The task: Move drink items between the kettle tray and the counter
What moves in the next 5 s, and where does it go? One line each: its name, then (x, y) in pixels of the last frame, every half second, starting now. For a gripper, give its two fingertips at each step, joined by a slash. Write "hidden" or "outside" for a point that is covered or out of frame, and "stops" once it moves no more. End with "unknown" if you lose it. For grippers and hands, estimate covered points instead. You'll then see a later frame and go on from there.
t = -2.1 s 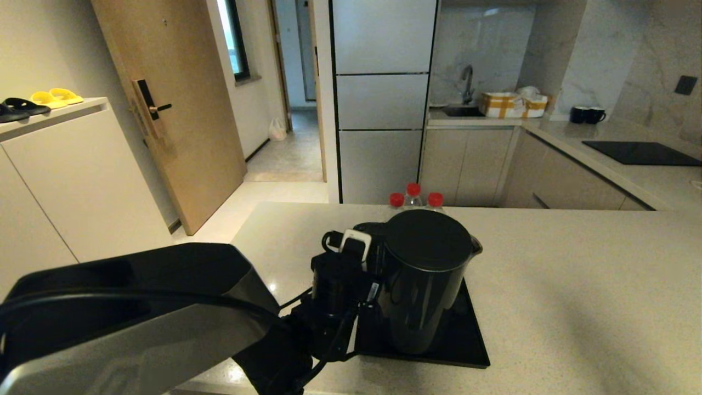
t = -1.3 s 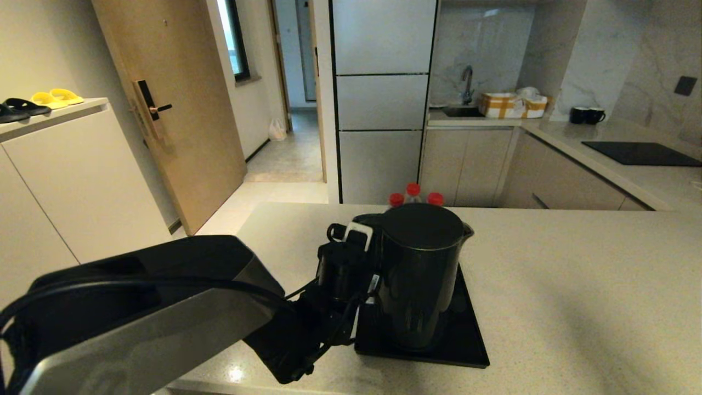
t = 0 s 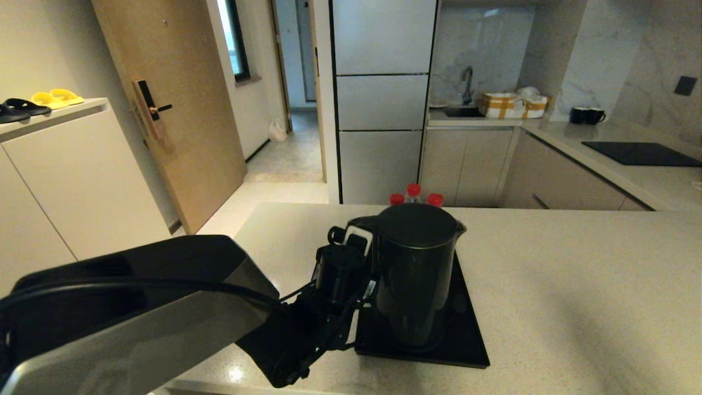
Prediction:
black electric kettle: (410, 273) (420, 280) (422, 281) (418, 279) (420, 279) (432, 281) (432, 281) (431, 281) (433, 280) stops
robot's left gripper: (346, 261)/(358, 266) (358, 274)/(370, 280) (355, 275)/(371, 283) (341, 266)/(372, 279) (332, 264)/(373, 280) (342, 267)/(389, 286) (339, 266)/(388, 285) (322, 262)/(368, 279) (323, 255)/(370, 271) (336, 256)/(382, 274) (334, 257)/(378, 280)

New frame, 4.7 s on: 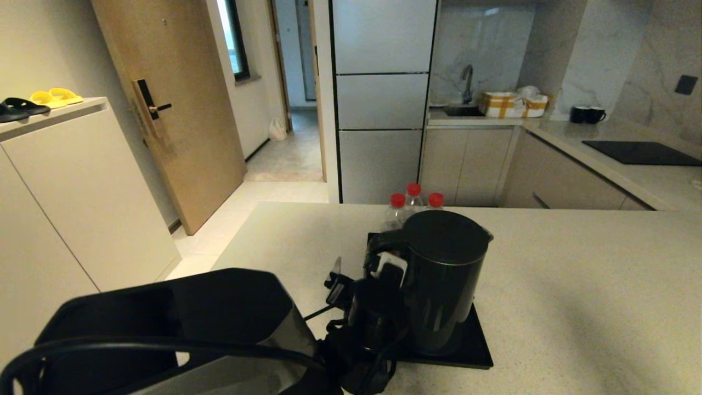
robot's left gripper: (337, 259)/(383, 278) (333, 254)/(376, 278) (353, 246)/(397, 273) (354, 252)/(400, 282) (350, 258)/(401, 291) (291, 212)/(353, 235) (103, 152)/(121, 154) outside outside outside outside

